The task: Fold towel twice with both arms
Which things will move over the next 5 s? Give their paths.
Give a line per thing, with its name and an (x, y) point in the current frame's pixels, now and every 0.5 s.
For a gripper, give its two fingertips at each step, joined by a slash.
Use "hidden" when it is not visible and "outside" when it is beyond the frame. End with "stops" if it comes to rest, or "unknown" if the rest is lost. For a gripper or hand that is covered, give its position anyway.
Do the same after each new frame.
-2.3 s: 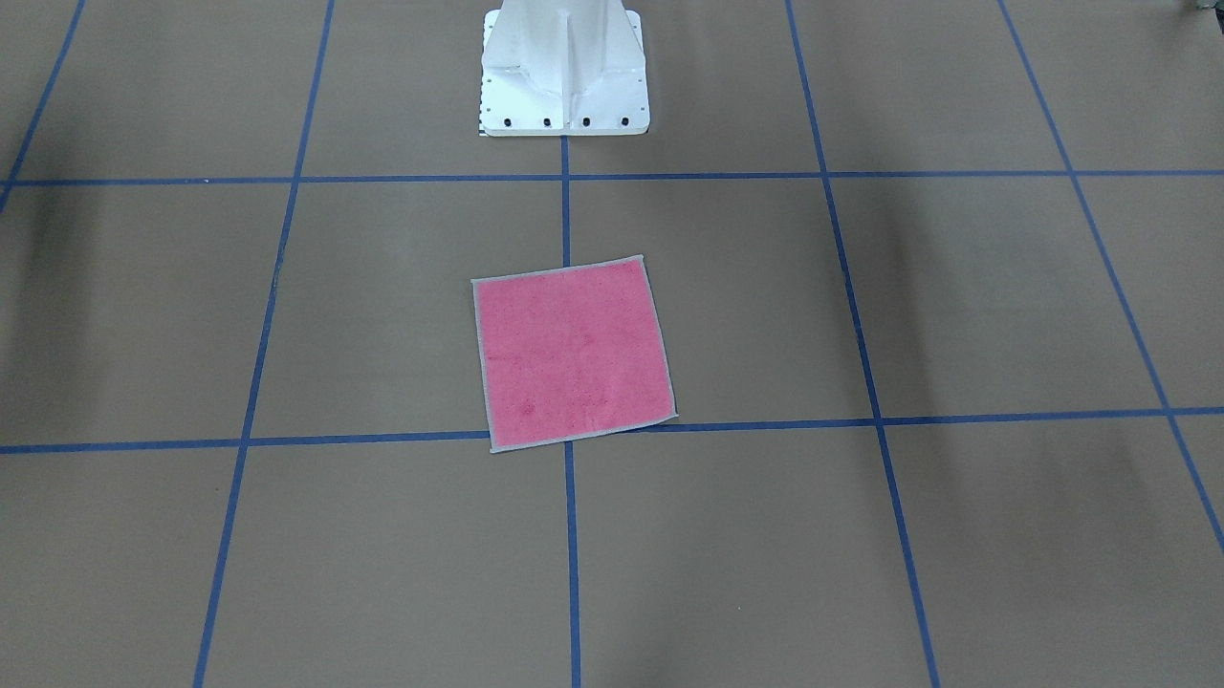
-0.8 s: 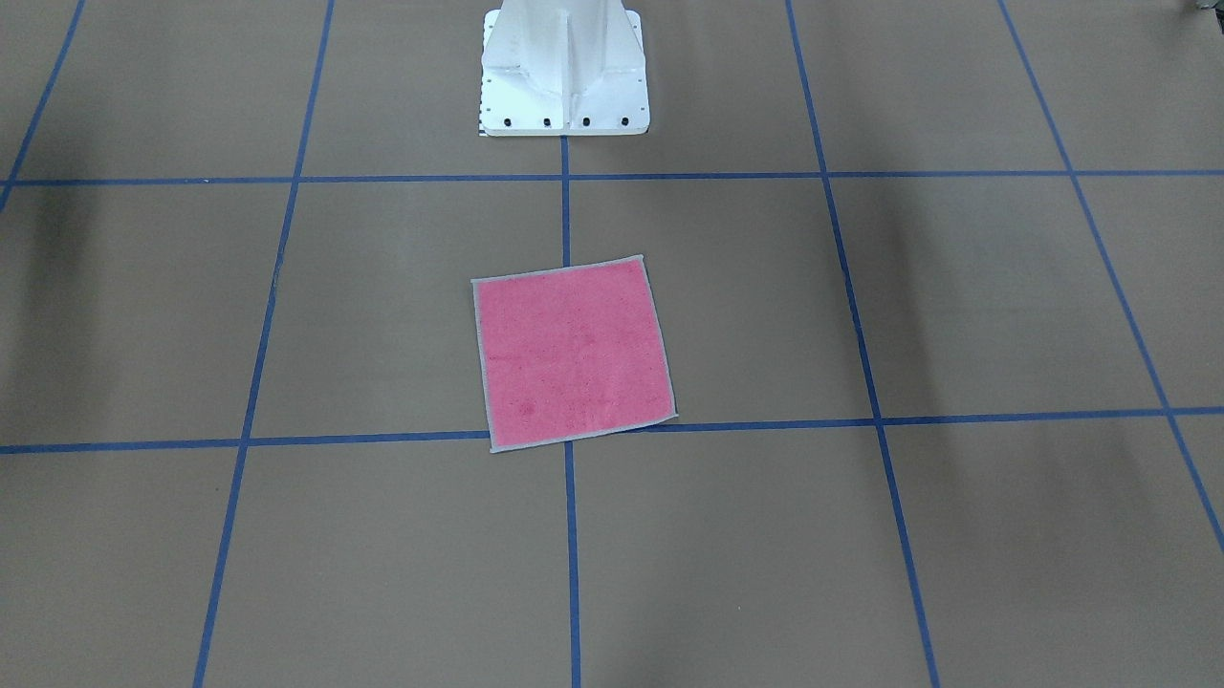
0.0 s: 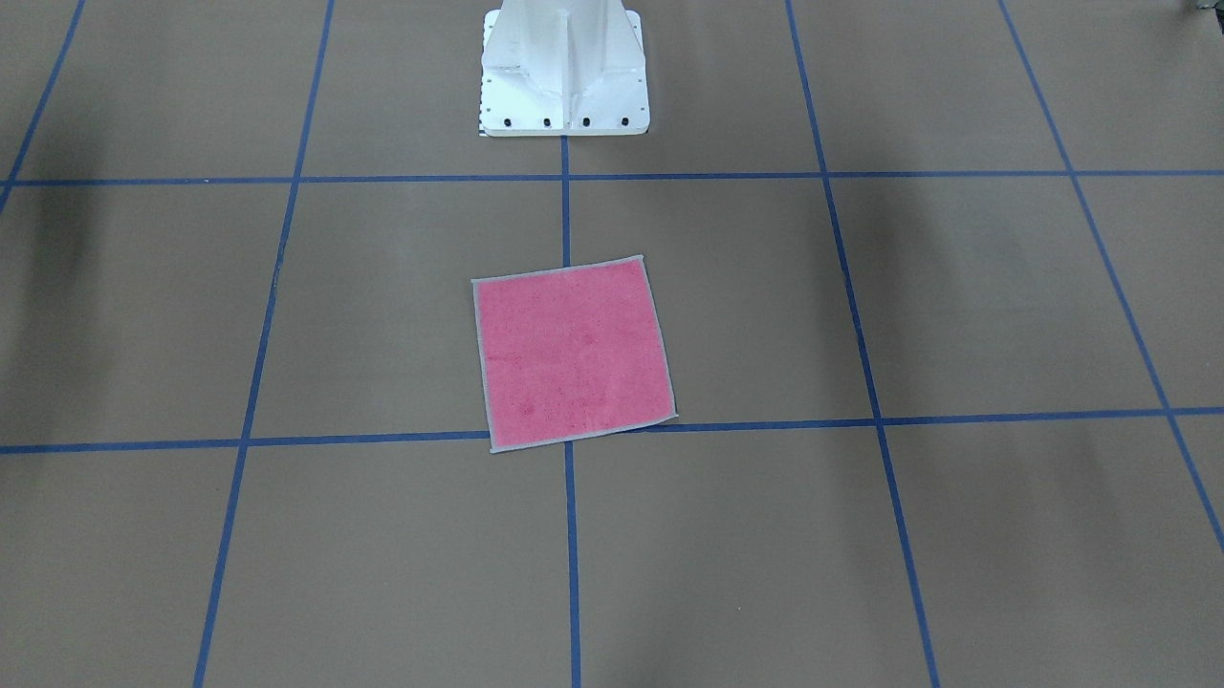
robot's left gripper: outside outside/(1208, 262) (1209, 283)/(1148, 281) (1107, 294)/(1052, 296) (1051, 295)/(997, 300) (1043, 296)/(989, 301) (1040, 295)/(987, 300) (1039, 294)/(986, 299) (1037, 292)/(984, 297) stops
robot's right gripper: outside (51, 278)/outside (289, 289)/(229, 285) (441, 263)/(388, 255) (489, 250)/(440, 241) (501, 264)/(460, 252) (503, 276)/(468, 265) (502, 284)/(470, 273) (497, 289)/(470, 280) stops

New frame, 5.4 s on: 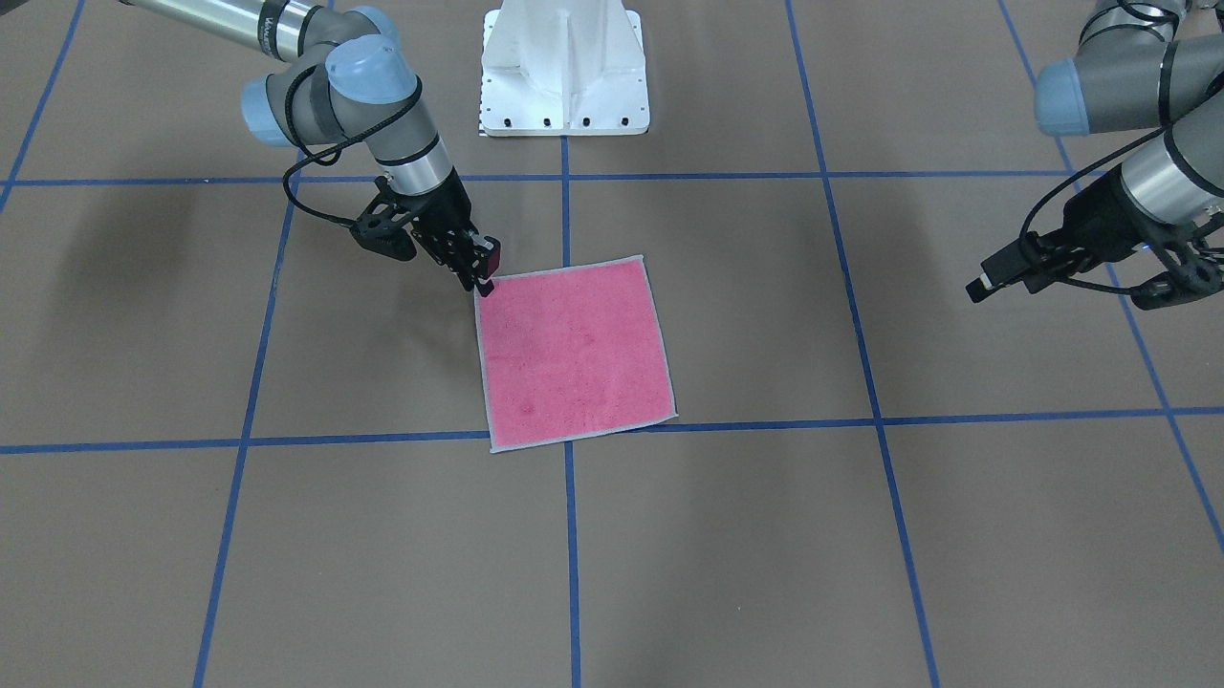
pink and grey towel: (574, 354) (574, 354) (574, 354) (574, 354) (574, 354) (574, 354) (571, 351) (566, 347) (561, 343) (556, 337) (552, 332)
robot's left gripper: (1023, 289)/(971, 296) (1022, 289)/(970, 296) (1021, 289)/(968, 296) (1020, 289)/(967, 296) (1020, 288)/(967, 295) (1019, 288)/(966, 295) (1018, 289)/(965, 296) (967, 300)/(915, 310) (809, 298)/(756, 314) (703, 269)/(658, 284) (663, 248)/(628, 259)
robot's right gripper: (488, 292)/(473, 287) (487, 291)/(474, 286) (486, 293)/(472, 288) (489, 290)/(475, 285) (489, 288)/(477, 284) (487, 286)/(478, 283) (483, 284)/(483, 284) (479, 281)/(479, 281) (472, 270)/(472, 270) (470, 252)/(470, 252) (470, 249)/(470, 249)

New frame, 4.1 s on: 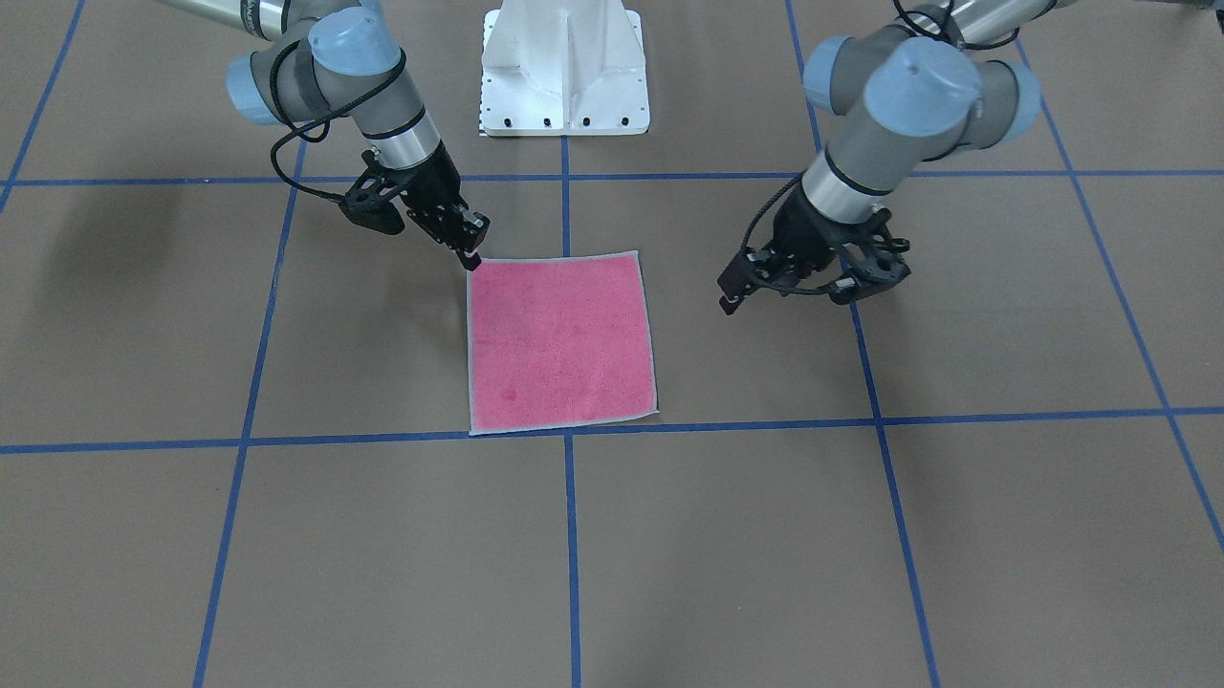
robot's left gripper: (781, 294)/(729, 310) (695, 265)/(651, 279) (657, 244)/(623, 255) (638, 238)/(610, 247) (630, 245)/(603, 253) (628, 248)/(609, 254) (627, 248)/(612, 253) (619, 250)/(619, 250) (621, 237)/(621, 237) stops
robot's right gripper: (474, 266)/(473, 266) (470, 251)/(470, 251) (470, 249)/(470, 249) (470, 249)/(470, 249) (470, 249)/(470, 249) (470, 249)/(470, 249) (470, 249)/(470, 249) (470, 249)/(470, 249) (470, 248)/(470, 248) (475, 236)/(475, 236) (478, 230)/(477, 230)

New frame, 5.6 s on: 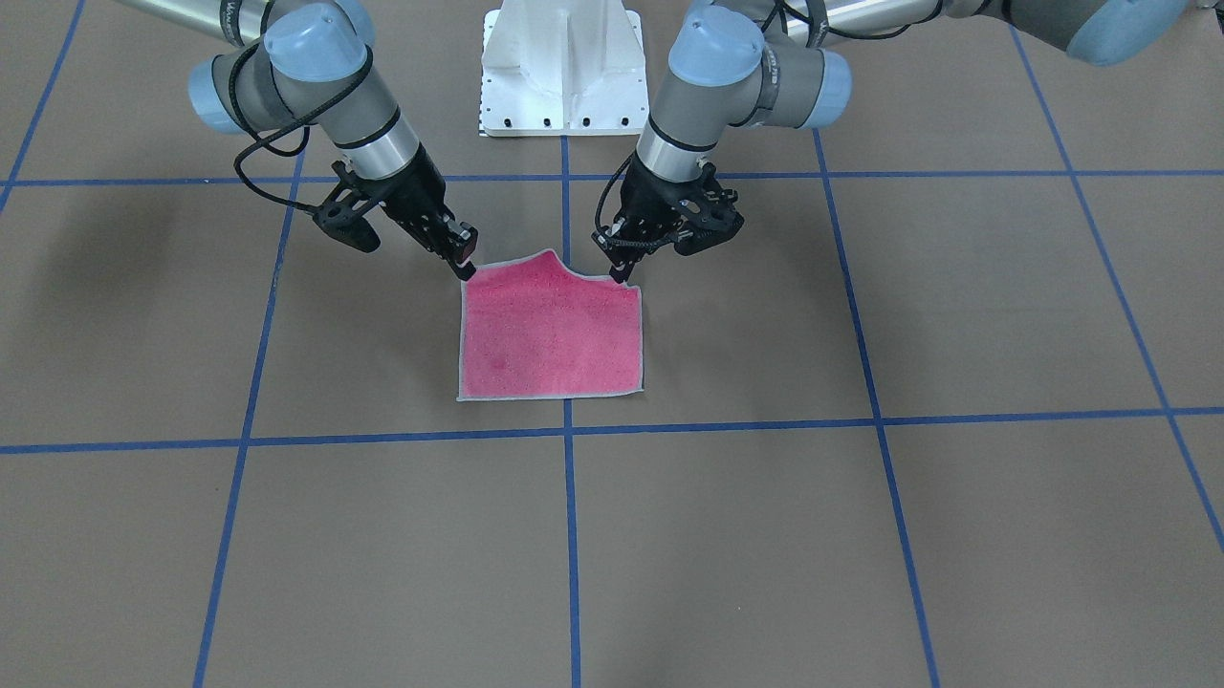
pink and grey towel: (551, 331) (551, 342) (551, 350) stops
robot's left gripper: (616, 281)/(616, 281) (634, 327)/(634, 327) (641, 348)/(641, 348) (638, 354)/(638, 354) (638, 360)/(638, 361) (652, 361)/(622, 376) (663, 367)/(629, 385) stops
robot's right gripper: (468, 275)/(468, 275) (466, 327)/(466, 327) (461, 348)/(461, 347) (462, 352)/(461, 352) (469, 362)/(455, 353) (476, 366)/(451, 351) (486, 354)/(462, 336) (500, 329)/(475, 304) (495, 331)/(472, 303) (490, 332)/(468, 305) (483, 333)/(465, 308)

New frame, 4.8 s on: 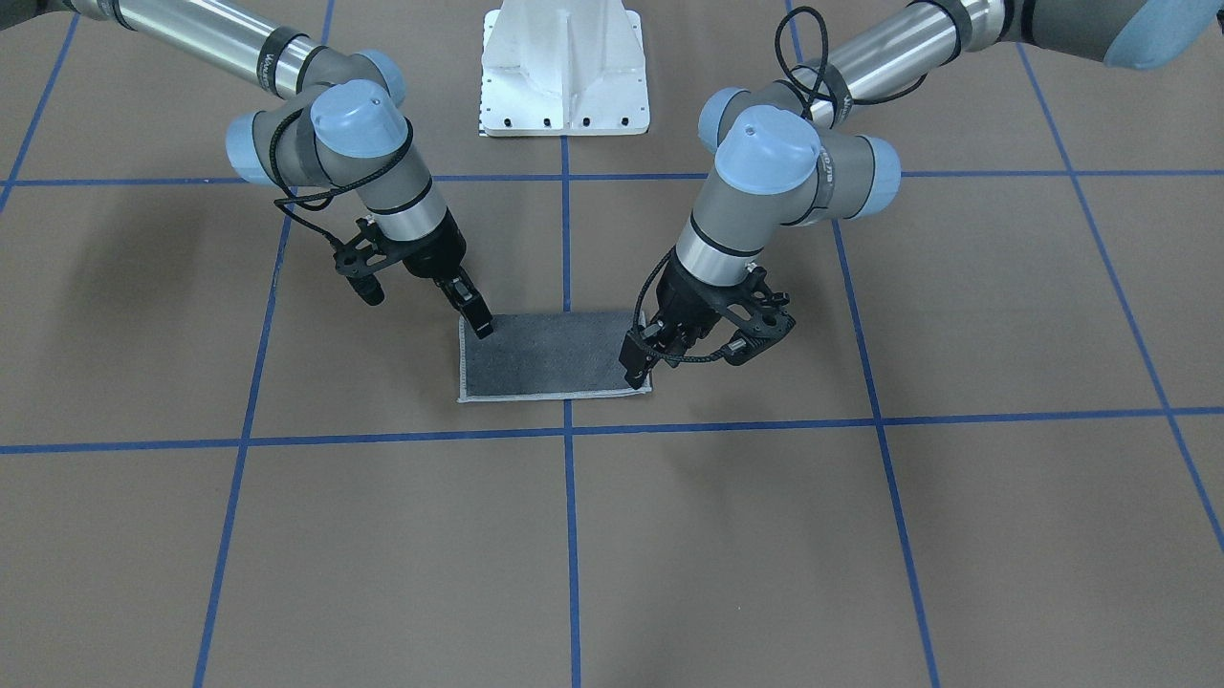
pink and grey towel: (555, 357) (551, 351) (547, 345) (544, 325) (543, 288) (541, 258) stops
robot's left gripper: (667, 365)/(632, 385) (667, 365)/(632, 385) (666, 365)/(631, 385) (664, 364)/(630, 383) (657, 354)/(623, 374) (634, 316)/(601, 334) (629, 285)/(597, 303) (622, 274)/(596, 289) (618, 275)/(599, 286) (614, 279)/(604, 285) (607, 283)/(607, 283)
robot's right gripper: (485, 333)/(465, 307) (477, 326)/(471, 318) (475, 317)/(474, 316) (482, 263)/(482, 262) (504, 208)/(503, 208) (512, 182)/(510, 181) (504, 179)/(482, 158) (492, 195)/(457, 160) (482, 222)/(445, 186) stops

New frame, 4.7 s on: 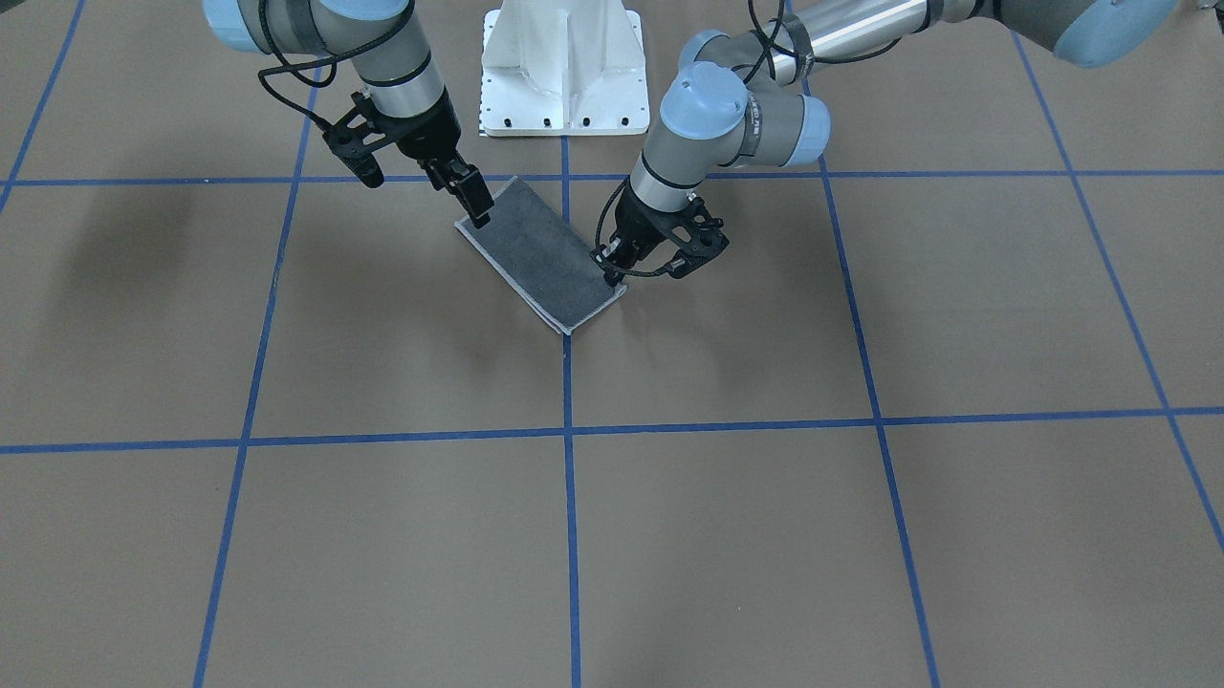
pink and grey towel: (541, 256) (543, 270) (545, 287) (544, 311) (543, 336) stops
robot's left gripper: (610, 282)/(608, 283) (605, 287)/(605, 287) (586, 341)/(586, 341) (569, 408)/(556, 412) (594, 413)/(546, 431) (631, 356)/(589, 373) (626, 289)/(582, 306) (615, 276)/(578, 290) (607, 271)/(576, 282) (591, 274)/(580, 277) (579, 272)/(578, 272)
robot's right gripper: (482, 223)/(445, 187) (481, 224)/(444, 189) (469, 238)/(432, 202) (460, 254)/(422, 218) (453, 263)/(415, 227) (426, 281)/(387, 243) (418, 288)/(378, 252) (393, 305)/(348, 271) (364, 311)/(316, 278) (347, 314)/(297, 282) (345, 316)/(295, 283)

